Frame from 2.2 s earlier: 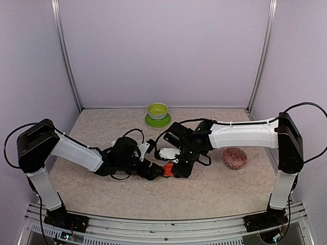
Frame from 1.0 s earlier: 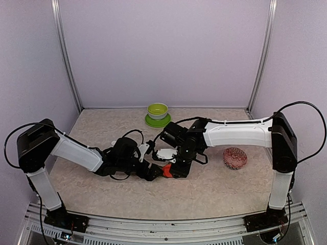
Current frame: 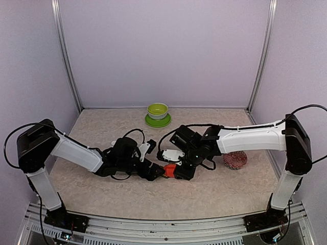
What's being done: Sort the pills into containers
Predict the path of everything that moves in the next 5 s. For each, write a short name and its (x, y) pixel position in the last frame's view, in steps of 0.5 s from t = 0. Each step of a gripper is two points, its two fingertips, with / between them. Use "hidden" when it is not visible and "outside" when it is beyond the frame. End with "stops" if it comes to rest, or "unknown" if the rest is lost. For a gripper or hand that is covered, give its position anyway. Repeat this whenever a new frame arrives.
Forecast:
red pill bottle: (173, 170) (172, 170) (170, 170) (171, 169) (179, 166) (187, 163) (192, 161) (192, 162) (191, 163) (191, 163) (189, 166)
robot's left gripper: (151, 164)/(164, 171) (151, 163)/(164, 171) (148, 160)/(161, 169) (146, 154)/(157, 165) (138, 139)/(154, 144) (128, 155)/(146, 159) (126, 163)/(142, 167) (125, 165)/(139, 168) (126, 166)/(139, 170) (127, 167)/(138, 171) (130, 166)/(139, 170)
robot's right gripper: (175, 178)/(179, 167) (176, 178)/(179, 168) (172, 179)/(176, 168) (168, 178)/(172, 167) (177, 175)/(182, 164) (185, 172)/(191, 159) (188, 171)/(193, 158) (187, 172)/(192, 159) (187, 173)/(192, 161) (187, 173)/(192, 161) (186, 176)/(191, 164)

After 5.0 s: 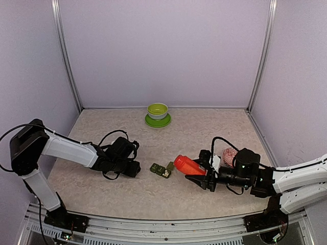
red pill bottle: (190, 166) (188, 166) (190, 164) (190, 162) (188, 163) (188, 163) (186, 160) (187, 159) (188, 158) (187, 156) (180, 161)
red bottle cap: hidden (145, 160) (155, 151) (165, 150) (171, 152) (174, 155) (173, 152) (175, 152) (175, 149) (175, 146) (168, 151)
robot's left gripper: (130, 166)/(139, 170) (141, 159)/(149, 163) (155, 149)/(160, 153) (163, 147)/(167, 150) (170, 152)/(174, 155) (173, 155)/(177, 157) (172, 152)/(177, 153) (174, 153)/(180, 153) (173, 155)/(181, 159) (166, 145)/(175, 149) (166, 147)/(176, 151)
robot's right gripper: (186, 176)/(191, 164) (185, 176)/(188, 163) (186, 174)/(190, 160) (186, 174)/(190, 159) (183, 174)/(187, 159) (183, 173)/(187, 159) (180, 169)/(187, 155) (182, 168)/(189, 155) (182, 168)/(189, 154) (180, 165)/(187, 153) (174, 167)/(181, 154)

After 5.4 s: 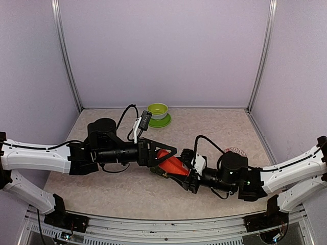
red pill bottle: (174, 165) (178, 160) (180, 157) (170, 166) (177, 158) (176, 161) (175, 165) (177, 166) (179, 166) stops
red bottle cap: (162, 156) (164, 150) (168, 148) (158, 157) (164, 149) (163, 153) (162, 158) (163, 159) stops
robot's left gripper: (166, 147)/(176, 151) (165, 146)/(175, 149) (166, 149)/(175, 152) (165, 149)/(175, 153) (165, 149)/(175, 152) (164, 150)/(174, 154) (161, 149)/(171, 152) (160, 154)/(170, 155) (165, 159)/(173, 160) stops
robot's right gripper: (168, 173)/(175, 160) (171, 168)/(178, 155) (174, 165)/(182, 153) (164, 175)/(171, 162) (172, 165)/(180, 152) (168, 169)/(175, 156) (167, 173)/(174, 160) (174, 174)/(180, 160) stops

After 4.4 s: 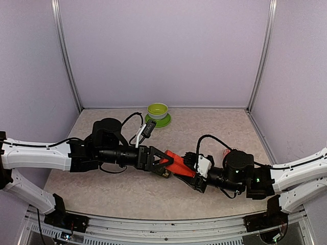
red pill bottle: (180, 165) (180, 165) (180, 166) (180, 170) (180, 171) (176, 169) (163, 159) (149, 153) (138, 149) (135, 147) (132, 145)
red bottle cap: (166, 158) (166, 158) (165, 159) (165, 162) (164, 163) (162, 162) (149, 151) (139, 146) (132, 143) hidden hidden
robot's left gripper: (165, 159)/(173, 161) (165, 158)/(171, 159) (166, 158)/(170, 161) (167, 160)/(169, 165) (165, 161)/(167, 167) (164, 160)/(166, 166) (149, 152)/(155, 156) (134, 142)/(143, 146) (128, 140)/(138, 144) (130, 136)/(140, 141) (125, 134)/(135, 138)
robot's right gripper: (175, 174)/(181, 160) (175, 174)/(181, 160) (174, 176)/(180, 162) (174, 180)/(180, 166) (174, 181)/(179, 168) (171, 184)/(179, 165) (179, 173)/(192, 151) (178, 177)/(193, 156) (179, 179)/(193, 159) (179, 180)/(193, 160) (179, 180)/(194, 161)

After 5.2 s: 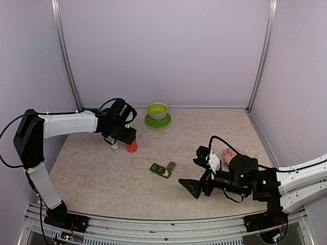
robot's left gripper: (125, 135)/(134, 139) (125, 135)/(136, 139) (120, 127)/(139, 133) (131, 136)/(149, 144) (134, 149)/(151, 155) (142, 157)/(157, 162) (146, 161)/(159, 166) (147, 163)/(159, 168) (151, 164)/(160, 168) (154, 165)/(162, 168) (154, 165)/(161, 168)
robot's right gripper: (179, 180)/(194, 161) (179, 181)/(193, 162) (180, 182)/(194, 164) (179, 177)/(194, 164) (178, 174)/(192, 166) (176, 170)/(190, 164) (173, 170)/(186, 167) (168, 166)/(180, 165) (167, 165)/(178, 165) (167, 170)/(179, 171) (166, 168)/(178, 169)

